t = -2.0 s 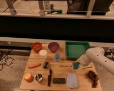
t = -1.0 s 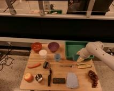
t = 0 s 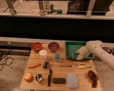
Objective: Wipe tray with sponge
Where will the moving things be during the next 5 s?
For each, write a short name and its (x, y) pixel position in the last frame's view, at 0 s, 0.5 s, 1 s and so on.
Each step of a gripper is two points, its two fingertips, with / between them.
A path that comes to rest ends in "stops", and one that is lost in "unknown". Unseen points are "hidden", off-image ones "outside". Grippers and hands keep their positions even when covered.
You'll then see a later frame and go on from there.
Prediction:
teal sponge: (76, 56) (75, 52) (75, 51) (75, 53) (75, 52) (76, 52) (78, 52) (78, 51) (77, 51) (77, 50) (73, 50)
robot's right gripper: (77, 55)/(77, 54) (75, 51)/(75, 50) (76, 49)/(76, 49) (76, 52)/(76, 51) (77, 51)/(77, 50) (77, 51)/(77, 50) (79, 50)/(79, 50) (80, 50)/(80, 49) (81, 49)/(81, 49) (79, 48)/(79, 48) (74, 48)/(74, 47)

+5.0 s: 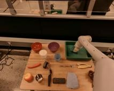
teal sponge: (73, 50) (75, 51) (78, 52) (79, 51) (76, 50) (73, 49) (74, 53) (79, 53) (78, 50) (73, 50) (77, 51)
robot's right gripper: (74, 48)/(74, 47) (77, 50)/(77, 49) (79, 50)/(79, 50) (83, 49)/(83, 48) (79, 48)/(79, 47) (74, 47)/(74, 47) (75, 51)/(75, 51) (80, 51)/(80, 50) (79, 48)/(79, 48) (75, 48)/(75, 48) (77, 50)/(77, 49)

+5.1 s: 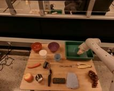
teal sponge: (77, 51) (78, 50) (79, 50) (79, 50) (80, 50) (80, 51) (81, 51) (80, 51) stops
robot's right gripper: (78, 50)/(78, 49) (79, 49)/(79, 48) (80, 49)/(80, 48) (80, 49)/(80, 49) (80, 49)/(80, 49) (82, 50)/(82, 50) (81, 50)/(81, 50) (80, 50)/(80, 49) (80, 50)/(80, 49) (80, 52)/(80, 46) (80, 55)/(81, 44)

